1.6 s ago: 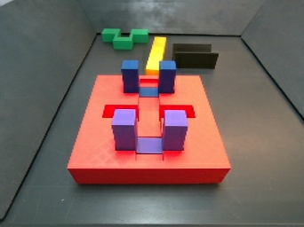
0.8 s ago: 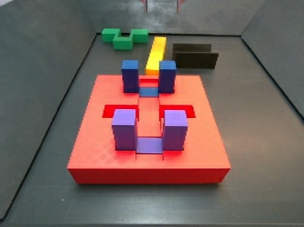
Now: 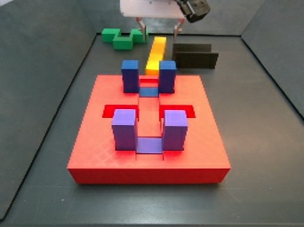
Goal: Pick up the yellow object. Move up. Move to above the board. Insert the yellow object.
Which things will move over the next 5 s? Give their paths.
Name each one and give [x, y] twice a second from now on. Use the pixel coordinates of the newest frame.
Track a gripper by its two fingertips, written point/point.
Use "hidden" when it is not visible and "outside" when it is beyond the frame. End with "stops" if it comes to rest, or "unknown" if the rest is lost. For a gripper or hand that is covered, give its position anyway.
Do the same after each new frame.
yellow bar: [156, 56] [156, 56] [156, 56] [156, 56] [155, 56] [151, 56] [148, 55] [147, 54] [146, 49] [144, 19] hidden
gripper: [174, 40]/[146, 40] [172, 47]/[144, 46] [168, 52]/[140, 51] [164, 57]/[138, 55] [164, 58]/[137, 56] [155, 58]/[143, 57] [155, 58]/[143, 58] [153, 57]/[141, 57] [155, 54]/[142, 54] [154, 22]/[140, 22] outside

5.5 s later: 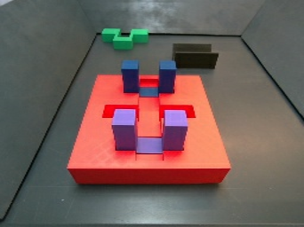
yellow bar: hidden hidden hidden hidden [157, 48] [153, 59] [150, 70] [149, 78] [152, 81] [153, 85] [150, 89]
gripper: outside outside outside outside [165, 42]/[141, 41] [165, 69]/[143, 69] [157, 69]/[135, 68] [163, 69]/[140, 69] [164, 72]/[141, 72] [162, 77]/[139, 76] [160, 81]/[137, 80]

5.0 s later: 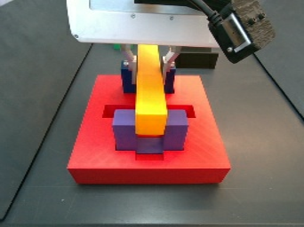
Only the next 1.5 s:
yellow bar: [150, 89] [155, 92] [153, 99] [151, 106]
gripper: [160, 81]/[137, 80] [163, 83]/[140, 82] [164, 91]/[142, 90] [160, 97]/[139, 95]

